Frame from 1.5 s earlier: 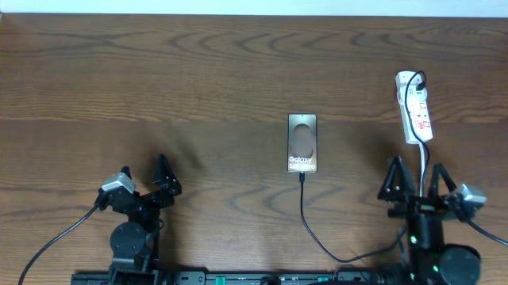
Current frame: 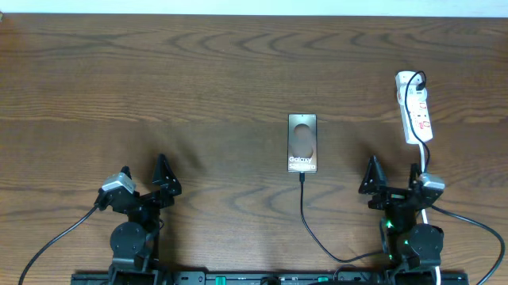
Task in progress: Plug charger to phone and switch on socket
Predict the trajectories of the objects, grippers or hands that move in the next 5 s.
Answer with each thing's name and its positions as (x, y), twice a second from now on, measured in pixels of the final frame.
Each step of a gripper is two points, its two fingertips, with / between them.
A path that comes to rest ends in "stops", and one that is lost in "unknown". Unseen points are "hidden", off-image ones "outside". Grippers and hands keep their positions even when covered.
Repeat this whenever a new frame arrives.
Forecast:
robot's left gripper: (127, 168)/(161, 157) (127, 168)/(161, 157) (127, 168)/(161, 157) (126, 168)/(161, 157) (131, 163)/(173, 162) (134, 161)/(177, 163) stops

